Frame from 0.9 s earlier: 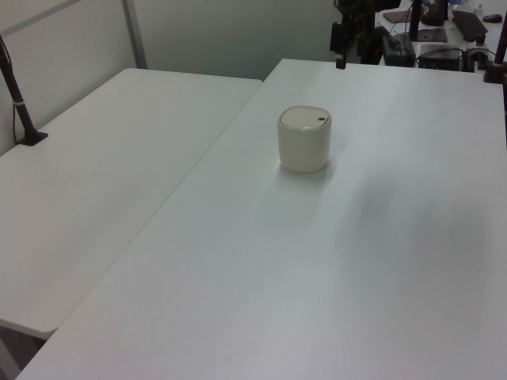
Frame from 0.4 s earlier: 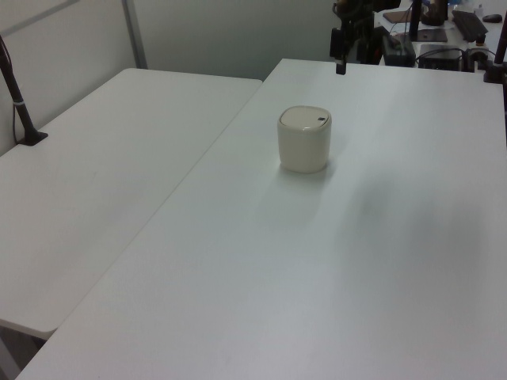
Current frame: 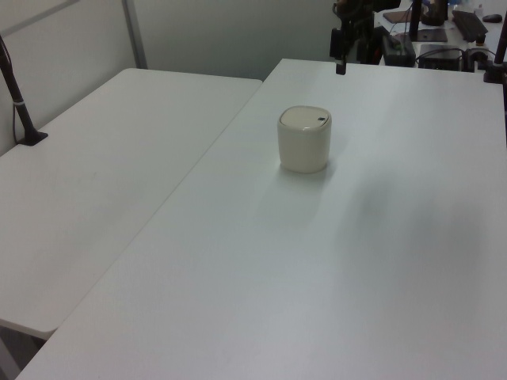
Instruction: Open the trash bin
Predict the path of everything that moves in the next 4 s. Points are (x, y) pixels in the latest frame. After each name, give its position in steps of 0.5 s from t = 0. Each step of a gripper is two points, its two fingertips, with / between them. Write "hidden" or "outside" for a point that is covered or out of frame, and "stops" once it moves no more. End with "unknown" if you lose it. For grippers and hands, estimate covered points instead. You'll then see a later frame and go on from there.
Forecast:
gripper: (360, 62)/(341, 74) (360, 61)/(341, 74) (359, 61)/(341, 73) (335, 71)/(328, 76) (315, 97)/(311, 100) (314, 116)/(311, 119) (315, 122)/(311, 125) (315, 123)/(311, 126) (321, 110)/(315, 115)

